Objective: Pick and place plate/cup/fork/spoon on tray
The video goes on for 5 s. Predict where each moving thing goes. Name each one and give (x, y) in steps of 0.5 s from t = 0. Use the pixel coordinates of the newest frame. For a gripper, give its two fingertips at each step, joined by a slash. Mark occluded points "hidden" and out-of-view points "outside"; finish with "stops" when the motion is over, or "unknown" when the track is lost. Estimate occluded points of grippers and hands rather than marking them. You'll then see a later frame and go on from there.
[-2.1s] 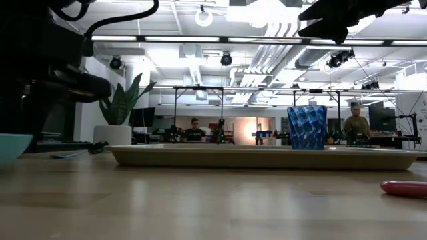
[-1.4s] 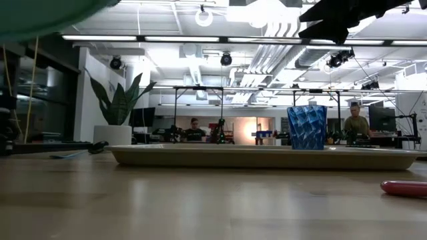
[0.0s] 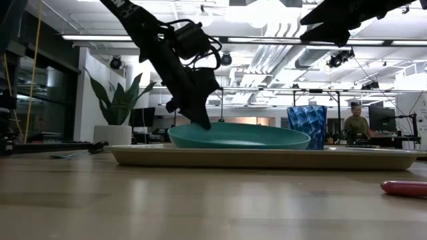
robot's left gripper: (207, 127)/(207, 127) (208, 131)/(209, 131) (207, 137)/(208, 138) (208, 133)/(213, 135) (208, 75)/(214, 72) (173, 1)/outside (151, 16)/(148, 4) (150, 13)/(147, 1) (150, 14)/(147, 1) (150, 18)/(147, 5) (150, 26)/(147, 12)
robot's right gripper: (300, 24)/(300, 39) (300, 24)/(300, 39) (300, 25)/(301, 39) (300, 25)/(301, 39) (301, 25)/(301, 40) (301, 26)/(301, 40) (296, 32)/(297, 47) (298, 29)/(297, 46) (298, 27)/(296, 44) (299, 27)/(296, 44) (299, 15)/(296, 33)

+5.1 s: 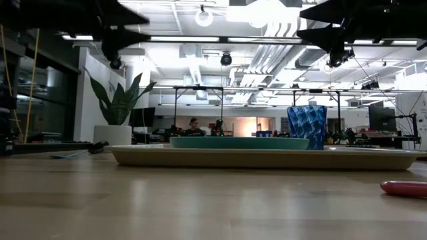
metal spoon: (81, 152) (81, 152) (81, 152) (81, 152) (81, 152) (92, 143) (134, 109) (159, 121) (164, 134) hidden hidden
robot's left gripper: (150, 37)/(150, 24) (103, 112)/(114, 114) (84, 136)/(97, 141) (80, 151)/(95, 153) (88, 154)/(92, 154) (100, 148)/(101, 148) (153, 97)/(153, 97) (167, 124)/(167, 124) (168, 133)/(168, 133) (164, 148)/(164, 148) (165, 147)/(165, 147)
robot's right gripper: (299, 15)/(296, 33) (297, 19)/(295, 37) (297, 24)/(295, 41) stops

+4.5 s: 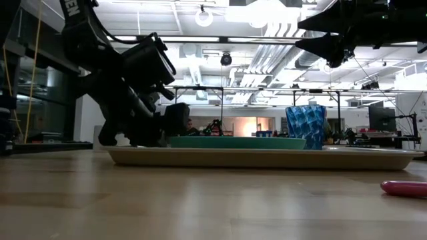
robot's left gripper: (164, 148)/(164, 148) (165, 147)/(165, 147) (163, 148)/(168, 148) (163, 133)/(171, 133) (174, 125)/(180, 125) (182, 127)/(182, 127) (190, 141)/(190, 141) (182, 144)/(182, 144) (195, 104)/(195, 104) (185, 3)/(185, 3) outside

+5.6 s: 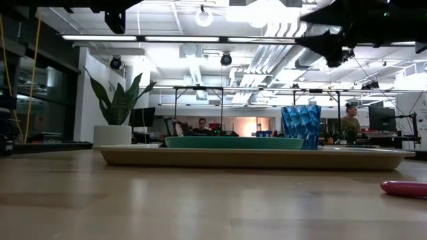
fork with pink handle: (414, 189) (414, 189) (414, 189) (414, 189) (413, 190) (391, 170) (343, 119) (286, 77) (214, 69) (200, 64) (200, 68)
robot's left gripper: outside outside outside outside outside outside (154, 0)/(154, 0) (167, 43)/(164, 27) (170, 57)/(166, 24) (164, 77)/(160, 43) (169, 72)/(169, 50)
robot's right gripper: (299, 20)/(295, 40) outside/(313, 32) outside outside outside outside outside (291, 85)/(291, 84) (229, 78)/(228, 77) (216, 75)/(216, 75) (212, 79)/(212, 78)

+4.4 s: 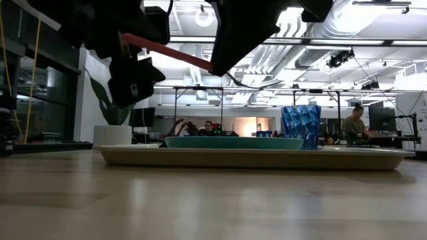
teal plate: (234, 144) (234, 144) (234, 144) (234, 144) (234, 144) (234, 144) (234, 144) (234, 144) (243, 144) (257, 144) (260, 144)
fork with pink handle: (200, 63) (200, 67) (200, 71) (188, 47) (175, 24) (159, 12) (153, 9) (153, 9) (153, 9) (153, 10) (163, 14)
robot's left gripper: (164, 76)/(160, 42) (167, 77)/(166, 51) (171, 68)/(171, 63) (172, 81)/(172, 80) (164, 64)/(164, 63) (159, 9)/(159, 9) (162, 4)/(162, 4) (162, 5)/(162, 5) (162, 5)/(162, 5) (162, 5)/(162, 5) (165, 24)/(165, 24)
robot's right gripper: (217, 74)/(217, 73) (212, 78)/(211, 78) (213, 78)/(212, 78) (220, 78)/(218, 75) (258, 31)/(256, 29) (286, 66)/(288, 69) (273, 118)/(274, 118) (289, 139)/(289, 139) (303, 144)/(303, 144) (308, 132)/(308, 132) (244, 49)/(245, 53)

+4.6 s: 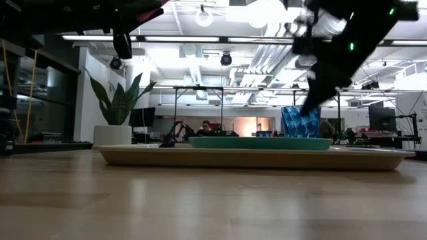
fork with pink handle: (153, 10) (166, 15) (178, 20) (188, 24) (190, 26) (202, 44) (217, 66) (204, 59) (197, 72) stops
robot's left gripper: (162, 7)/(162, 6) (169, 32)/(169, 32) (178, 41)/(178, 41) (185, 29)/(185, 29) (185, 32)/(185, 32) (183, 37)/(183, 26) (186, 33)/(184, 13) (195, 35)/(193, 16) (209, 42)/(211, 24) (214, 37)/(216, 21) (215, 33)/(215, 32)
robot's right gripper: (300, 118)/(300, 118) (235, 28)/(236, 37) (211, 6)/(219, 25) (208, 4)/(217, 23) (214, 16)/(215, 17) (229, 13)/(229, 14) (238, 37)/(238, 37) (215, 30)/(215, 30) (208, 41)/(208, 41) stops

